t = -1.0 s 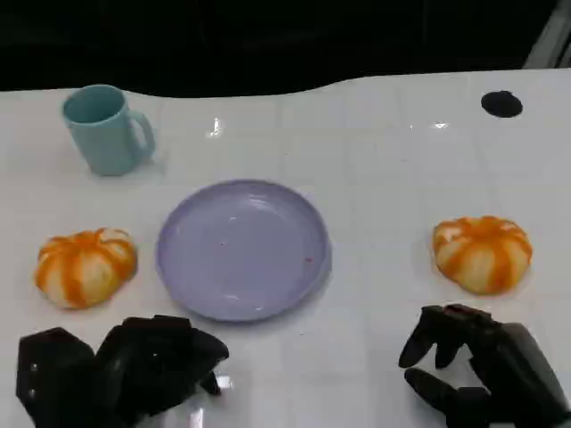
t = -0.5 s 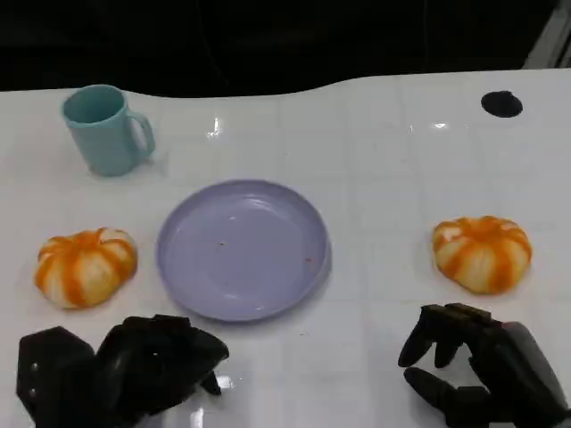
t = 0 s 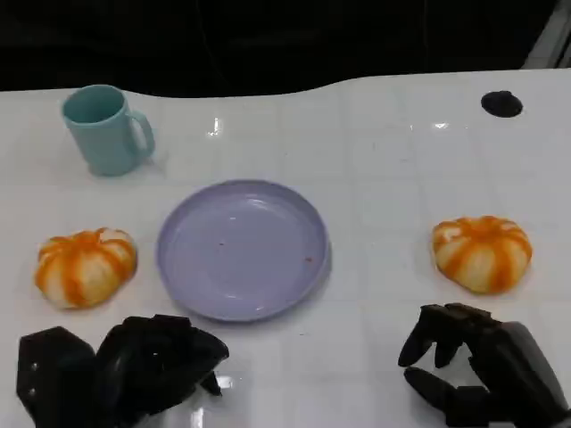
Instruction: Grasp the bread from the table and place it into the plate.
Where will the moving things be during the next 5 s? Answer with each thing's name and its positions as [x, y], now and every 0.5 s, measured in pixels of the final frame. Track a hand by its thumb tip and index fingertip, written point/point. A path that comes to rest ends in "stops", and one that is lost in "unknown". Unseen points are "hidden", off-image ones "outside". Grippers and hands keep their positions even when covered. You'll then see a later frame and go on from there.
orange striped bread roll: [483, 254] [483, 254] [483, 254] [483, 254] [483, 254] [483, 254] [475, 254] [472, 253] [451, 241] [378, 230] [312, 235]
right black robot hand: [406, 372]/[400, 364] [403, 358]/[387, 340] [426, 336]/[411, 281] [449, 315]/[434, 222] [458, 308]/[441, 210] [465, 305]/[444, 209] [460, 291]/[439, 225] [456, 286]/[438, 241] [435, 279]/[420, 241] [367, 271]/[349, 236] [304, 275]/[284, 243]

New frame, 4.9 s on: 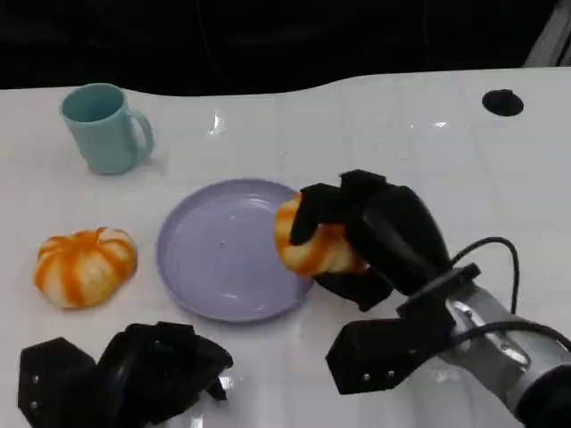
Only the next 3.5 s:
orange striped bread roll: [321, 235] [274, 233] [254, 236] [244, 252] stops
left black robot hand: [225, 399]/[232, 361] [228, 400]/[236, 364] [228, 401]/[236, 364] [227, 403]/[236, 363] [230, 400]/[238, 361] stops
right black robot hand: [313, 276]/[294, 243] [268, 271]/[245, 239] [255, 274]/[219, 223] [238, 271]/[204, 187] [273, 293]/[240, 199] [346, 317]/[323, 253] [386, 347]/[370, 320] [410, 365]/[399, 359]

